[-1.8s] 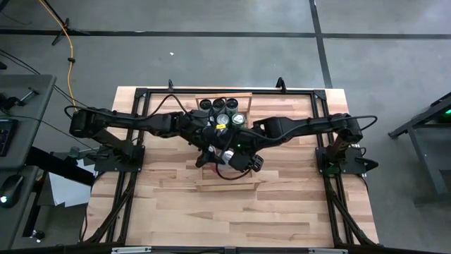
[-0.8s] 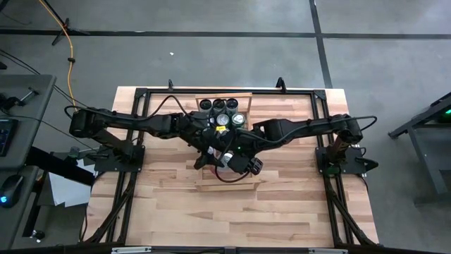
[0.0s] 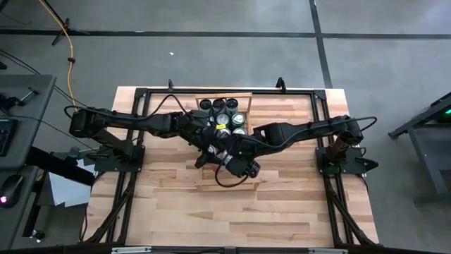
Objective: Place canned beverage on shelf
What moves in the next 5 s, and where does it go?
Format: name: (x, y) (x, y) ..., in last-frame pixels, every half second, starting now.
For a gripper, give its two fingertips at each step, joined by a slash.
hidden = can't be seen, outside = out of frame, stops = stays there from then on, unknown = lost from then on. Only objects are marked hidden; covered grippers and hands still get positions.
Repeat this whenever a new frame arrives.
robot's left gripper: (228, 152)/(225, 163) (228, 153)/(225, 163) (230, 152)/(227, 162) (230, 150)/(227, 162) (212, 131)/(211, 145) (195, 113)/(197, 128) (196, 114)/(197, 129) (196, 115)/(197, 130) (196, 115)/(197, 130) (197, 111)/(197, 128) (195, 105)/(198, 123)
robot's right gripper: (232, 168)/(218, 154) (236, 165)/(221, 151) (234, 165)/(220, 153) (233, 163)/(221, 154) (240, 158)/(228, 149) (237, 156)/(225, 151) (234, 159)/(222, 155) (233, 159)/(218, 153) (234, 156)/(218, 150) (244, 154)/(229, 144) (263, 146)/(259, 135)

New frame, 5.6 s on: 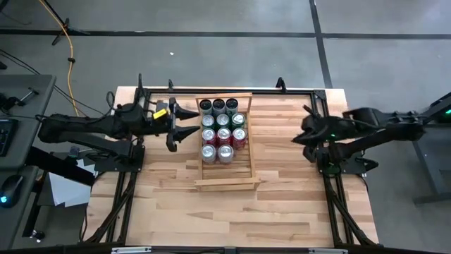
robot's left gripper: (199, 113)/(200, 126) (188, 123)/(188, 124) (175, 130)/(175, 130) (178, 135)/(178, 135) (183, 143)/(183, 143) stops
robot's right gripper: (293, 139)/(293, 139) (283, 135)/(283, 135) (283, 134)/(283, 134) (286, 136)/(286, 136) (298, 141)/(298, 141) (286, 152)/(286, 152) (282, 153)/(282, 153) stops

